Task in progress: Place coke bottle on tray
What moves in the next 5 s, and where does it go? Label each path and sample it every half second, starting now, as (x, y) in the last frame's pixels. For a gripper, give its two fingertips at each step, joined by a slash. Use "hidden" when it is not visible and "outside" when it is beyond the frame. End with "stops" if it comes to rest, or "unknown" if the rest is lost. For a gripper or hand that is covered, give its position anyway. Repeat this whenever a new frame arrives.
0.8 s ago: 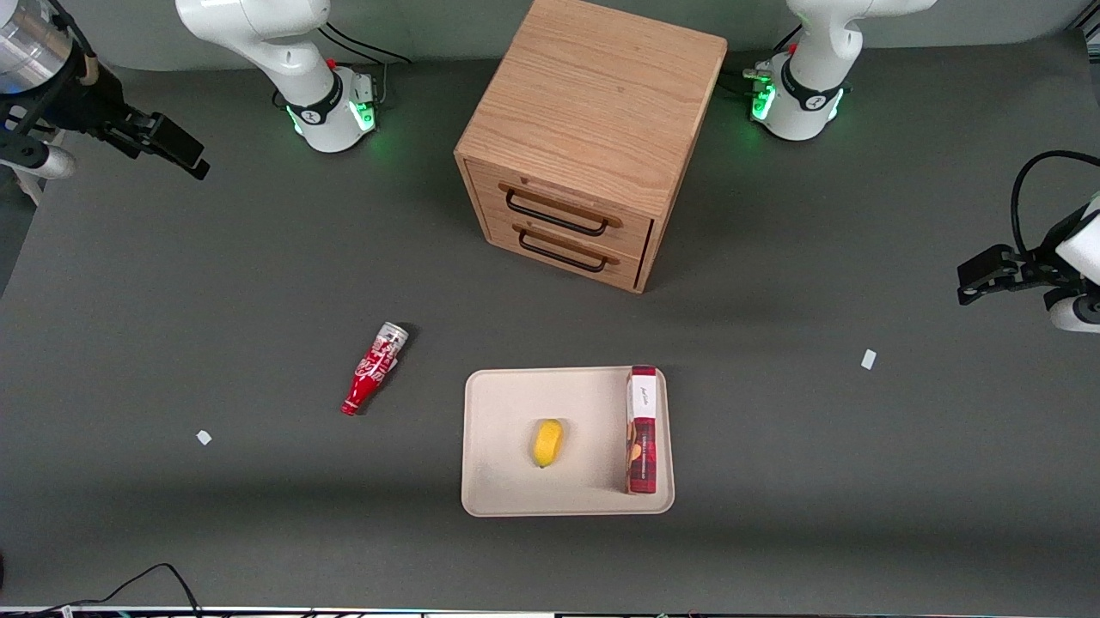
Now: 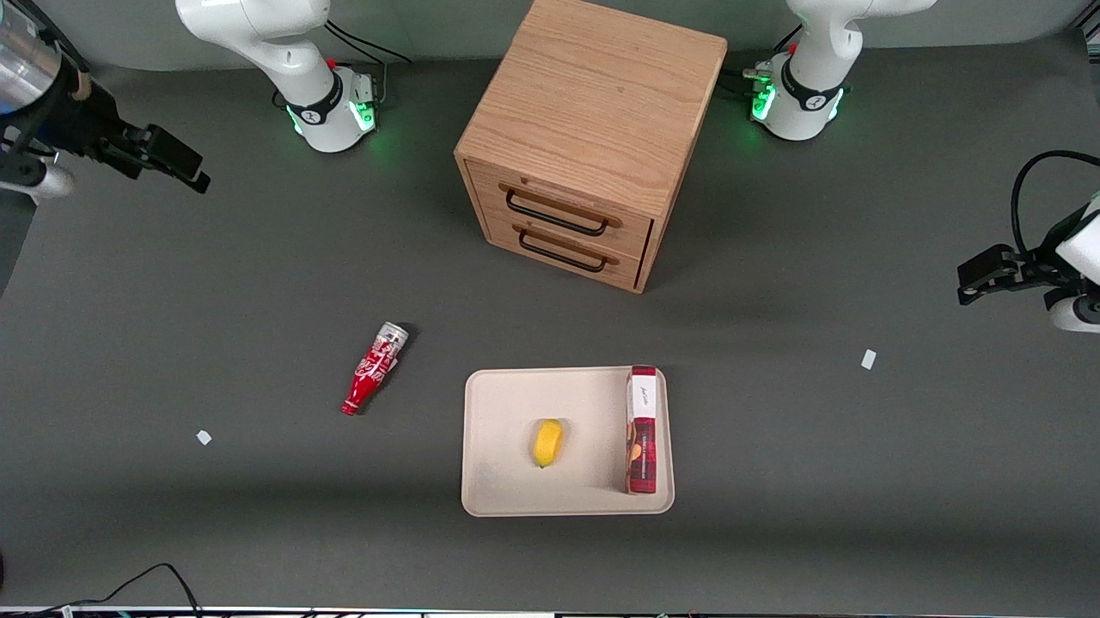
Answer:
red coke bottle: (375, 367) (375, 367) (375, 367) (359, 372) (342, 376) (339, 383) (397, 403) (456, 422) (485, 431) (491, 431) (497, 431)
left gripper: (203, 191)/(210, 179) (338, 327)/(346, 313) (386, 361)/(393, 350) (379, 363)/(386, 353) (369, 365)/(376, 354) (371, 369)/(377, 359) (425, 386)/(428, 376) (478, 403)/(479, 393) (504, 412)/(504, 402) (509, 416)/(509, 405) (513, 419)/(513, 409)

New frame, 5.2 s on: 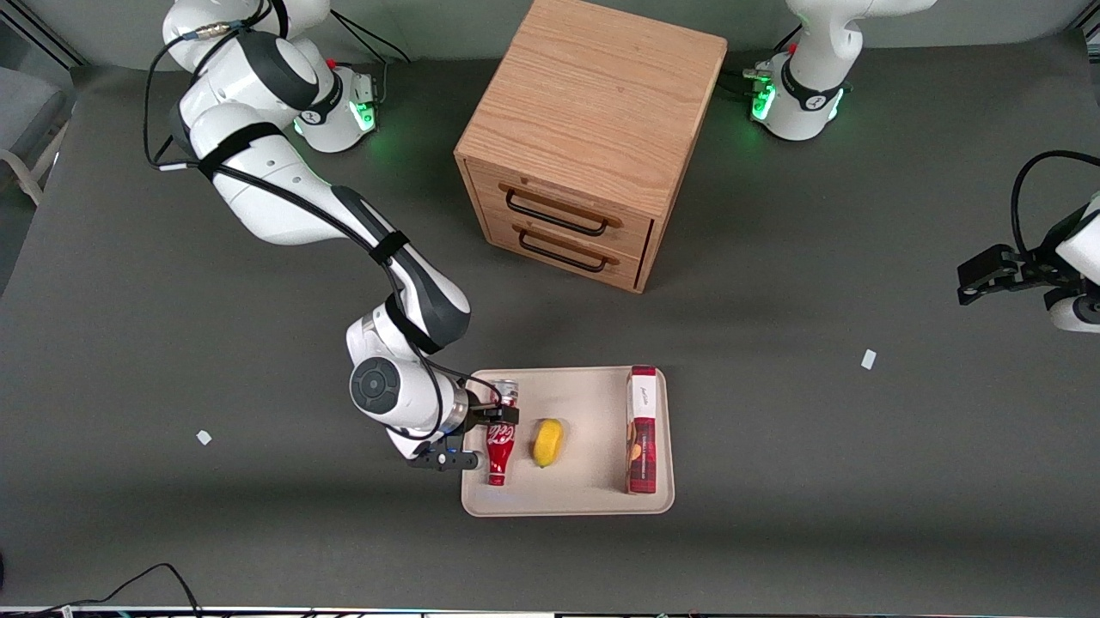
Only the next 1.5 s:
left gripper: (516, 421)/(516, 410) (432, 385)/(435, 368) (268, 282)/(274, 263) (208, 209)/(213, 196)

